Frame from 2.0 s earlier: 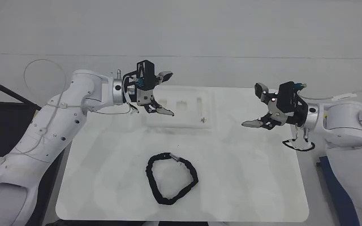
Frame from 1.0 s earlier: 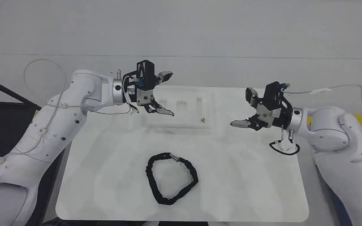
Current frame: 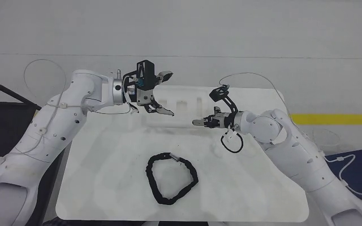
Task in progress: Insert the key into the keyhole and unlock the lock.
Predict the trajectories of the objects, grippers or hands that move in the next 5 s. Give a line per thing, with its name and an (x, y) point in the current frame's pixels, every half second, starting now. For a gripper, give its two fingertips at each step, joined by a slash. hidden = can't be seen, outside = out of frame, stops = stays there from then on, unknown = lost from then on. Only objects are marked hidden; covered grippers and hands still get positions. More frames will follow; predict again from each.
small metal key: (204, 120) hidden hidden hidden hidden hidden hidden hidden (230, 109) (233, 108) (233, 108)
robot's left gripper: (171, 73)/(173, 116) (171, 73)/(173, 116) (171, 73)/(173, 116) (171, 73)/(173, 116) (171, 73)/(173, 116) (171, 73)/(173, 116) (171, 73)/(173, 116) (171, 73)/(173, 116) (171, 73)/(173, 116) (171, 73)/(173, 116) (176, 103)/(174, 141)
robot's right gripper: (192, 123)/(212, 113) (192, 123)/(212, 113) (187, 127)/(212, 117) (194, 120)/(207, 116) (195, 121)/(205, 119) (201, 120)/(202, 120) (203, 116)/(204, 116) (211, 109)/(212, 109) (234, 109)/(234, 109) (236, 107)/(236, 107) (236, 107)/(236, 107)

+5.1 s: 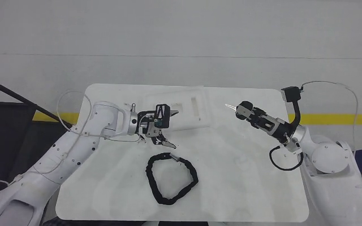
small metal key: (233, 108) (233, 108) (233, 108) (233, 108) (233, 108) (233, 108) (232, 110) (226, 120) (221, 130) (217, 138) (215, 138)
black chain lock: (172, 178) (172, 178) (172, 178) (172, 178) (172, 178) (172, 177) (174, 170) (180, 158) (186, 146) (190, 135) (189, 134)
robot's left gripper: (177, 111)/(175, 148) (174, 131)/(169, 167) (175, 141)/(167, 175) (175, 146)/(169, 171) (176, 148)/(172, 166) (175, 157)/(175, 158) (180, 145)/(180, 146) (188, 138)/(188, 139) (194, 129)/(194, 131) (198, 125)/(198, 126) (196, 124)/(196, 126)
robot's right gripper: (236, 107)/(236, 107) (236, 107)/(236, 107) (236, 107)/(236, 107) (236, 107)/(236, 107) (236, 107)/(236, 107) (236, 107)/(236, 107) (236, 108)/(236, 108) (217, 129)/(217, 129) (219, 140)/(219, 139) stops

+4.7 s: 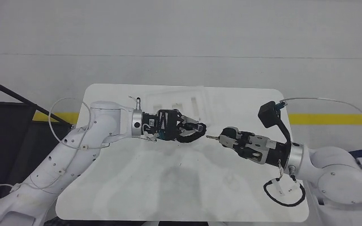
black chain lock: (189, 132) (189, 136) (189, 138) (190, 136) (190, 137) (188, 137) (189, 137) stops
robot's right gripper: (218, 137)/(219, 136) (216, 137)/(216, 136) (213, 135)/(214, 134) (214, 135)/(214, 135) (212, 138)/(213, 137) (213, 135)/(214, 135) (214, 135)/(214, 135) (213, 135)/(214, 135) (212, 136)/(213, 135) stops

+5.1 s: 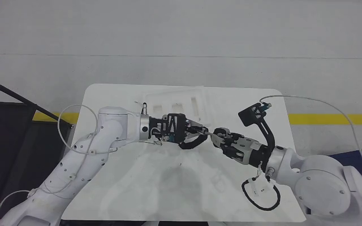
small metal key: (212, 134) (212, 136) (212, 137) (210, 138) (208, 138) (189, 155) (174, 168) (172, 168) (172, 168) hidden hidden
black chain lock: (192, 137) (192, 138) (192, 138) (193, 139) (192, 139) (191, 138) (186, 134) (173, 127) (154, 122) (137, 120) (128, 120)
robot's left gripper: (202, 128)/(202, 129) (202, 129)/(202, 130) (203, 130)/(203, 132) (204, 131)/(204, 133) (205, 132)/(205, 134) (204, 132)/(204, 134) (196, 124)/(196, 125) (180, 112)/(180, 113) (154, 103)/(154, 105) (131, 100)/(131, 102) (126, 103)/(127, 105)
robot's right gripper: (210, 136)/(211, 136) (210, 137)/(211, 137) (209, 138)/(210, 138) (208, 139)/(208, 139) (206, 139)/(207, 139) (204, 138)/(208, 136) (202, 138)/(215, 129) (197, 162)/(213, 129) (175, 175)/(190, 138) (167, 178)/(177, 142) (164, 181)/(170, 149)

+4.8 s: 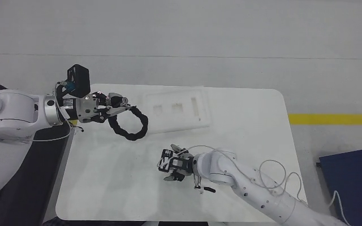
robot's right gripper: (165, 182)/(173, 147) (162, 180)/(167, 152) (162, 173)/(165, 156) (164, 165)/(164, 162) (163, 162)/(164, 161) (168, 182)/(168, 182) (169, 198)/(169, 198) (170, 212)/(170, 211) outside/(165, 225) outside/(167, 221) outside/(170, 218)

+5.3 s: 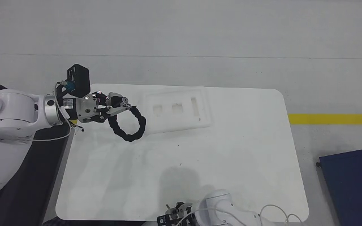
small metal key: (171, 212) (171, 212) (171, 212) (171, 206) (171, 180) (193, 143) (202, 122) (202, 118) (203, 115) stops
robot's right gripper: (171, 225)/(169, 214) (170, 224)/(169, 218) (170, 221)/(170, 220) (164, 214)/(164, 213) (170, 179)/(170, 179) (192, 141)/(192, 140) (199, 118)/(199, 118) (200, 115)/(201, 114) (202, 112)/(202, 112) (199, 113)/(199, 113) (199, 111)/(199, 111)

